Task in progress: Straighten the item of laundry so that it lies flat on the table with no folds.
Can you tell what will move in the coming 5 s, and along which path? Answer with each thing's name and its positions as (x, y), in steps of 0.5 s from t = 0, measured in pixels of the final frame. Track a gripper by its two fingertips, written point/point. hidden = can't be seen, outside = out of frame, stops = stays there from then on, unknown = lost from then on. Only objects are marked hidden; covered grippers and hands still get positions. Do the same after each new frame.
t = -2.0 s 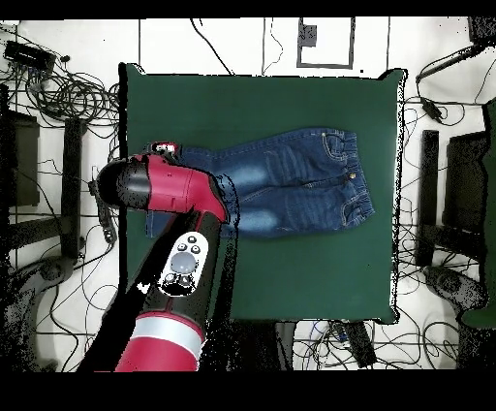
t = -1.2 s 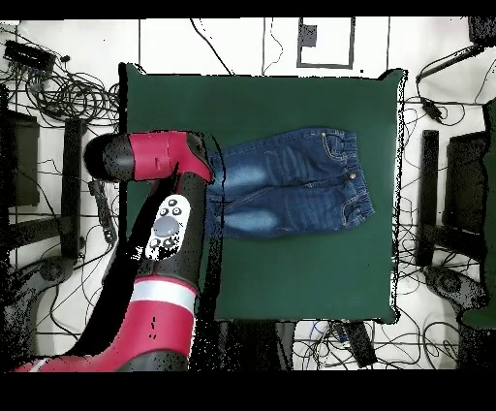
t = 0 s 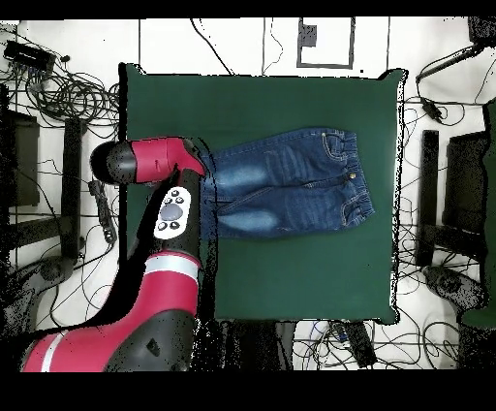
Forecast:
blue jeans: (262, 187) (262, 187) (261, 186) (259, 184) (255, 181) (251, 180) stops
gripper: (166, 154)/(170, 169) (163, 152)/(167, 167) (158, 147)/(162, 162) (151, 142)/(156, 156) (142, 139)/(147, 153) (133, 140)/(139, 154) (133, 140)/(140, 153) (143, 129)/(150, 144) (160, 106)/(166, 123) (168, 113)/(174, 129) (169, 125)/(175, 140)

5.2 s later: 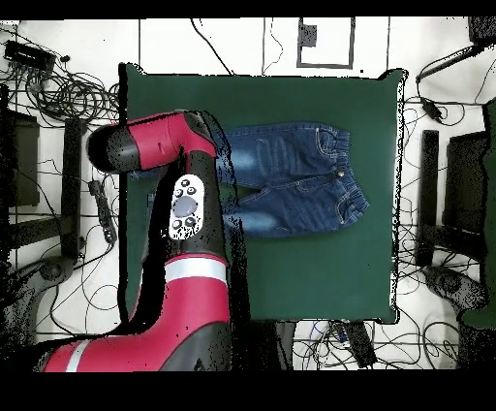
gripper: (172, 130)/(178, 145) (176, 148)/(182, 162) (179, 166)/(185, 180) (175, 172)/(181, 186) (171, 178)/(177, 192) (167, 185)/(173, 198) (168, 195)/(174, 208) (164, 205)/(171, 218) (156, 212)/(164, 224) (156, 211)/(163, 224) (151, 210)/(158, 222)

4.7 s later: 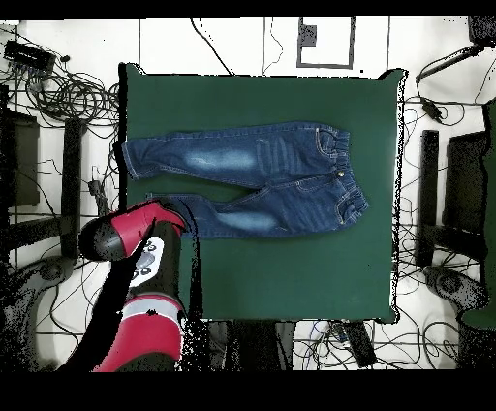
gripper: (155, 211)/(163, 223) (143, 208)/(150, 220) (117, 205)/(124, 218) (90, 203)/(98, 216) (84, 190)/(93, 205) (126, 152)/(132, 168) (213, 131)/(216, 148) (273, 131)/(276, 148) (288, 126)/(292, 142) (279, 130)/(283, 145) (279, 136)/(283, 150)

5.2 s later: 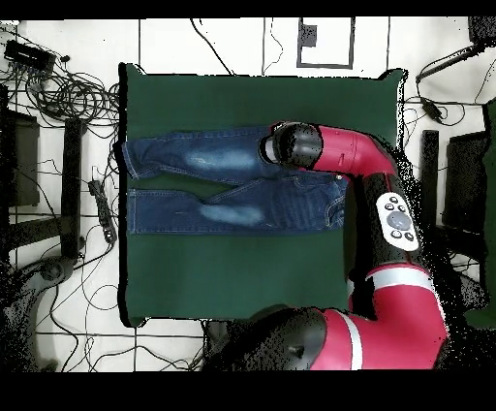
gripper: (281, 136)/(285, 151) (290, 132)/(293, 147) (304, 133)/(307, 148) (307, 146)/(312, 161) (314, 164)/(318, 179) (330, 173)/(334, 187) (330, 172)/(334, 185) (329, 170)/(333, 184) (328, 170)/(335, 183) (331, 168)/(340, 179) (337, 161)/(347, 171)

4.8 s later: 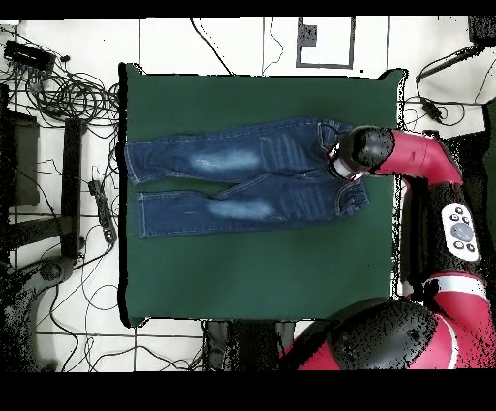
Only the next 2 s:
gripper: (336, 162)/(345, 173) (344, 159)/(353, 170) (368, 159)/(378, 171) (387, 153)/(396, 166) (372, 148)/(382, 161)

